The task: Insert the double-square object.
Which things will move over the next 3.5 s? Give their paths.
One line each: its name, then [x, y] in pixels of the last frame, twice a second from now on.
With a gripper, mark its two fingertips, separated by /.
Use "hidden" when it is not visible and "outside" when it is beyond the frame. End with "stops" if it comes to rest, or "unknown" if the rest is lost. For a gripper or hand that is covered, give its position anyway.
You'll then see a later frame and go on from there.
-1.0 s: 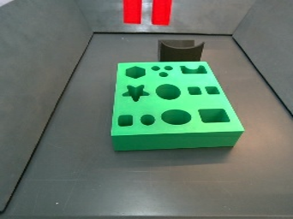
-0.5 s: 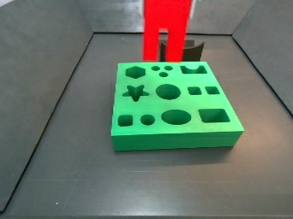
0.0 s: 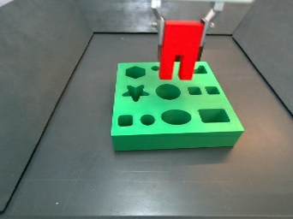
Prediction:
red double-square peg: [180, 48] [190, 59] [193, 65] [204, 62] [214, 61] [219, 66] [213, 70] [210, 86]
gripper: [190, 42]/[170, 42] [200, 55]/[180, 55] [203, 63]/[184, 62] [215, 58]/[195, 58] [225, 58]/[204, 57] [230, 62]/[211, 61] [223, 65]/[204, 65] [220, 82]/[202, 82]

